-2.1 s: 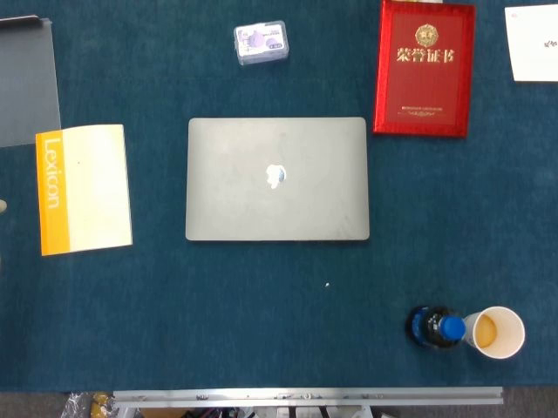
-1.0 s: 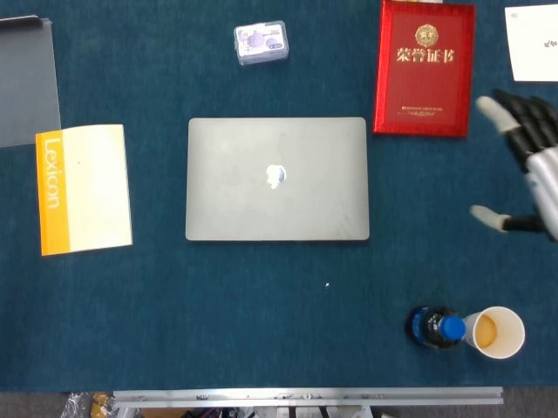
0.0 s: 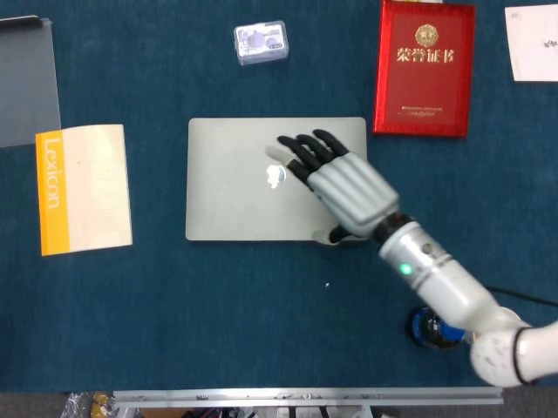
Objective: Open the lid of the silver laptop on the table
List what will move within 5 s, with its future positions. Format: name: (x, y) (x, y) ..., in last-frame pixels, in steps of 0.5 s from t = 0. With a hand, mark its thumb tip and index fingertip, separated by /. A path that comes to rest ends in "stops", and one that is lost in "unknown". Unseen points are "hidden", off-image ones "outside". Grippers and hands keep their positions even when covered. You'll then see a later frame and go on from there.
silver laptop: (277, 179) (277, 179) (277, 179) (277, 179) (277, 179) (275, 176) (273, 168) (277, 159) (279, 150) (278, 144) (277, 141)
left robot hand: outside outside outside outside outside outside outside outside (10, 265)/(24, 220) (51, 266)/(76, 224) (104, 269)/(138, 223)
right robot hand: (315, 235)/(269, 151) (282, 246)/(229, 172) (280, 249)/(226, 183) (274, 245)/(221, 180) (271, 243)/(217, 179) (266, 238)/(214, 180) (262, 226)/(213, 173) (267, 207)/(218, 153) (269, 190)/(220, 136) (267, 180)/(218, 124) (265, 174)/(216, 118)

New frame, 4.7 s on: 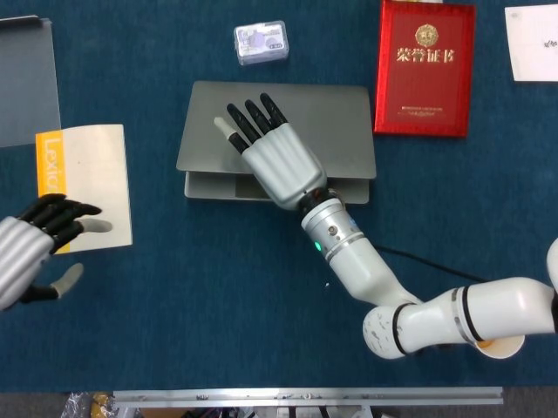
silver laptop: (277, 142) (277, 140) (276, 138) (276, 138) (277, 137) (278, 135) (279, 134) (279, 134) (279, 133) (280, 130) (280, 117)
left robot hand: (79, 267)/(110, 226) (121, 270)/(156, 221) (151, 262)/(187, 212) (174, 251)/(210, 204) (186, 244)/(219, 200) (187, 244)/(220, 199) (189, 245)/(220, 200) stops
right robot hand: (266, 176)/(217, 120) (264, 173)/(216, 117) (264, 170)/(215, 114) (264, 169)/(215, 113) (264, 168)/(215, 112) (266, 166)/(217, 111) (267, 162)/(217, 108) (269, 156)/(220, 102) (281, 133)/(232, 72) (304, 89)/(258, 21) (328, 49)/(285, 0)

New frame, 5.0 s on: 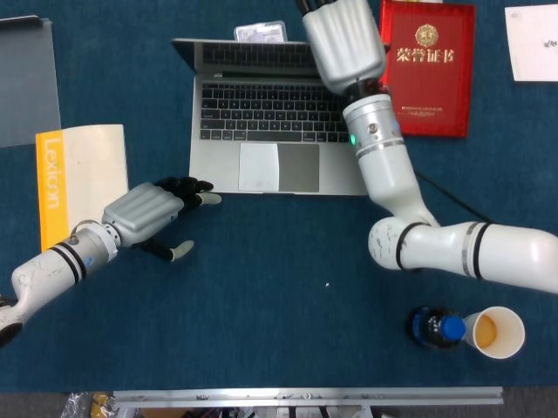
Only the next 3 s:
silver laptop: (280, 117) (280, 103) (281, 95) stops
left robot hand: (192, 243)/(219, 199) (192, 242)/(219, 199) (191, 241)/(218, 197) (179, 233)/(206, 185) (134, 204)/(160, 148) (51, 176)/(65, 113) outside
right robot hand: (328, 49)/(285, 0) (352, 23)/(323, 0) (367, 7)/(346, 0) (364, 13)/(347, 0) (401, 32)/(392, 0) (501, 76)/(504, 2) outside

